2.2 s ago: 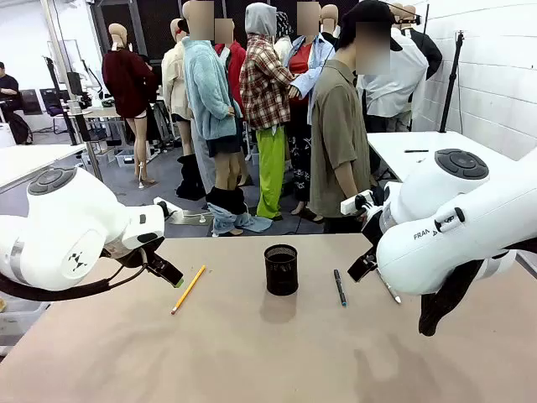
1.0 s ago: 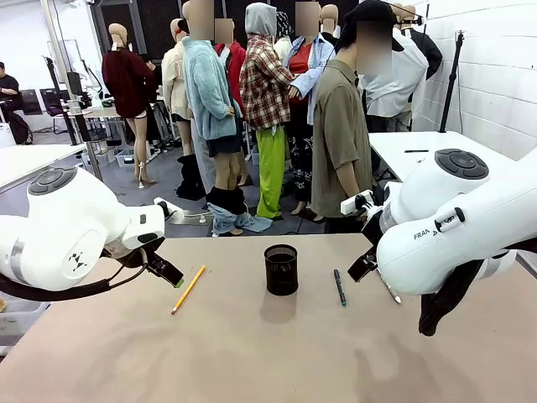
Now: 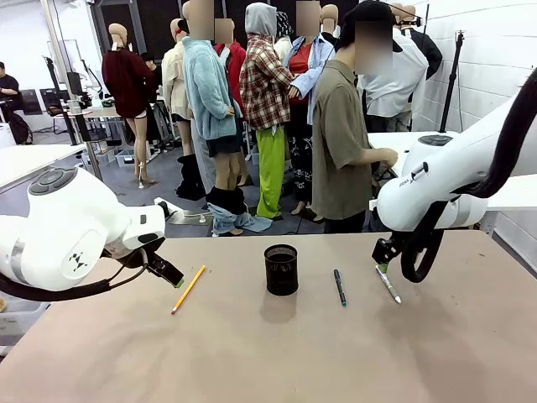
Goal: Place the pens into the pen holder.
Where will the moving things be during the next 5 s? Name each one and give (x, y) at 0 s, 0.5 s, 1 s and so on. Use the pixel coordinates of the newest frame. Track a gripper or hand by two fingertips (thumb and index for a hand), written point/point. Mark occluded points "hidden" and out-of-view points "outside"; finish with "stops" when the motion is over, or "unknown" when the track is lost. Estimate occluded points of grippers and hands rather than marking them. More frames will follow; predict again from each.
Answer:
white and silver pen: (388, 285) (388, 285) (389, 285) (386, 280) (367, 255) (348, 230) (327, 216) (303, 219) (278, 221) (274, 237) (275, 256)
hand on the left: (396, 154)/(396, 162) (415, 157)/(420, 163) (411, 163)/(416, 169) (404, 157)/(409, 163) (396, 147)/(401, 152) (388, 136)/(393, 140) (383, 129)/(388, 133) outside outside outside outside
robot's right gripper: (411, 262)/(381, 270) (404, 276)/(375, 285) (399, 280)/(379, 287) (390, 283)/(384, 285) (388, 279)/(384, 280) (363, 233)/(360, 235) (316, 214)/(315, 216) (285, 214)/(285, 217) (271, 221)/(272, 224) (272, 226)/(273, 228) (269, 229)/(270, 232)

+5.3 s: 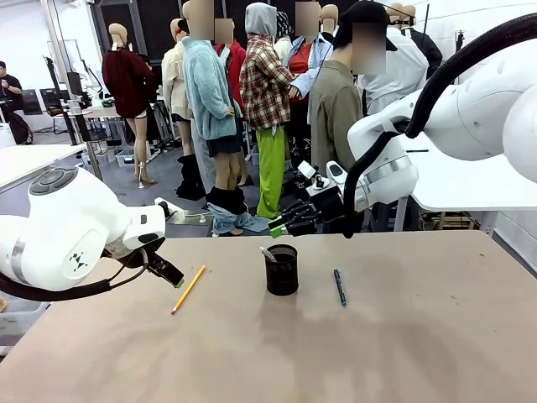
short orange pencil: hidden hidden hidden hidden (389, 128) (387, 131) (378, 138) (362, 144) hidden (293, 174) (293, 183)
grey and white pen: (416, 151) hidden hidden (415, 147) (388, 130) (386, 132) (377, 139) (361, 145) hidden (291, 173) (290, 182)
hand on the left: outside outside outside (413, 145)/(415, 149) (387, 132)/(389, 137) (384, 132)/(386, 138) (377, 137)/(380, 142) (359, 145)/(364, 151) (329, 156)/(333, 163) (302, 168)/(307, 175) (295, 179)/(299, 187)
hand on the right: outside outside outside outside (383, 128)/(387, 133) (380, 130)/(384, 134) (373, 134)/(377, 139) (358, 140)/(363, 147) (329, 153)/(330, 162) (308, 168)/(306, 179) (307, 185)/(300, 197)
robot's left gripper: (180, 284)/(155, 268) (180, 284)/(155, 268) (180, 284)/(155, 268) (180, 284)/(155, 268) (180, 284)/(155, 268) (180, 284)/(155, 268) (181, 283)/(155, 270) (200, 286)/(173, 276) (201, 291)/(174, 283) (198, 295)/(173, 287) (195, 293)/(182, 289)
robot's right gripper: (269, 227)/(271, 234) (289, 209)/(292, 224) (360, 194)/(350, 207) (438, 207)/(411, 210) (501, 224)/(459, 223) stops

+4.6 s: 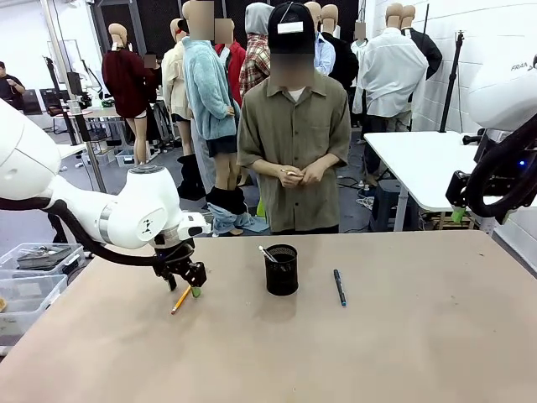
long yellow pencil: (189, 290) (189, 290) (183, 284) (177, 279) (187, 267) (199, 255) (209, 248) (175, 231) (112, 212) (117, 205) (177, 197)
short orange pencil: (293, 174) (293, 185) (278, 181) (263, 178) (262, 179) (266, 185) (274, 203) (280, 232) (286, 257) (287, 264) (287, 264)
grey and white pen: (291, 173) (289, 184) (273, 182) (257, 179) (257, 181) (263, 187) (271, 205) (277, 233) (283, 262) (282, 269) (282, 269)
hand on the left: (296, 170)/(302, 177) (294, 181)/(299, 189) (276, 178)/(280, 186) (258, 175)/(262, 183) (258, 177)/(262, 185) (265, 182)/(268, 191) (276, 200)/(275, 211) (284, 226)/(279, 238) (285, 230)/(279, 243) (261, 205)/(258, 212) (247, 229)/(244, 238)
hand on the right: (304, 171)/(301, 182) (308, 189)/(300, 201) (323, 208)/(320, 219) (338, 228)/(340, 237) (346, 233)/(349, 242) (352, 234)/(354, 243) (357, 234)/(360, 243) (357, 234)/(360, 243) (355, 233)/(358, 243) (353, 233)/(356, 242) (342, 232)/(345, 241)
robot's left gripper: (197, 294)/(174, 288) (194, 293)/(183, 289) (189, 292)/(187, 291) (178, 285)/(176, 284) (186, 272)/(185, 271) (199, 256)/(198, 255) (210, 251)/(209, 250) (174, 237)/(174, 236) (102, 213)/(101, 212) (115, 211)/(114, 210) (173, 208)/(173, 206)

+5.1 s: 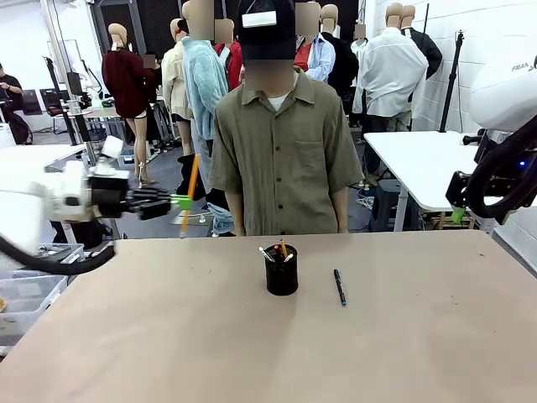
long yellow pencil: (190, 196) (247, 192) (253, 201) (263, 210) (276, 205) (282, 213) (284, 232) (286, 254) stops
hand on the left: (244, 234)/(241, 243) (239, 234)/(236, 243) (246, 234)/(243, 242) (262, 232)/(258, 241) (274, 233)/(269, 241) (272, 232)/(267, 241) (267, 231)/(263, 240) stops
hand on the right: (340, 232)/(343, 241) (340, 231)/(343, 240) (345, 231)/(348, 240) (355, 231)/(357, 240) (361, 229)/(364, 239) (356, 229)/(359, 239) (352, 229)/(355, 239) (350, 229)/(353, 239) stops
robot's left gripper: (188, 204)/(188, 203) (246, 197)/(246, 196) (250, 202)/(250, 201) (263, 218)/(263, 216) (277, 213)/(277, 211) (285, 221)/(286, 219) (284, 224)/(284, 223) (281, 228)/(284, 219) (265, 213)/(263, 199) (212, 206)/(197, 194) (168, 265)/(147, 257)

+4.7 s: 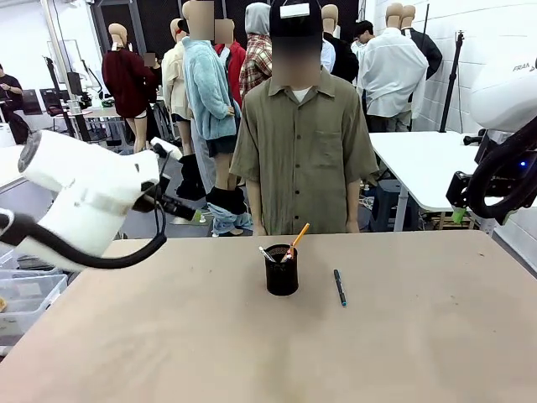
robot's left gripper: (198, 217)/(179, 206) (151, 271)/(128, 264) (157, 232)/(132, 229) stops
robot's right gripper: (498, 223)/(457, 221) (498, 223)/(457, 221) (498, 223)/(457, 221) (498, 223)/(457, 221) (496, 222)/(455, 220) (437, 214)/(398, 217) (391, 247)/(356, 246) (373, 271)/(341, 271) (363, 274)/(333, 275) (355, 277)/(325, 278) (358, 280)/(329, 282)

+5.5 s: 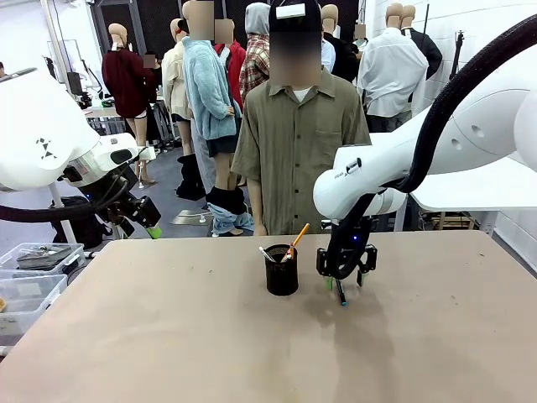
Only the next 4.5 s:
black pen with blue ends: (340, 288) (343, 287) (345, 286) (353, 263) (353, 210) (332, 190) (320, 188) (302, 194) (282, 202) (280, 205)
robot's right gripper: (358, 285)/(329, 288) (352, 287)/(336, 288) (346, 288)/(342, 288) (357, 268)/(353, 268) (355, 212)/(352, 212) (328, 190)/(327, 190) (326, 190)/(325, 190) (304, 200)/(304, 201) (282, 208)/(283, 209) (279, 213)/(281, 214)

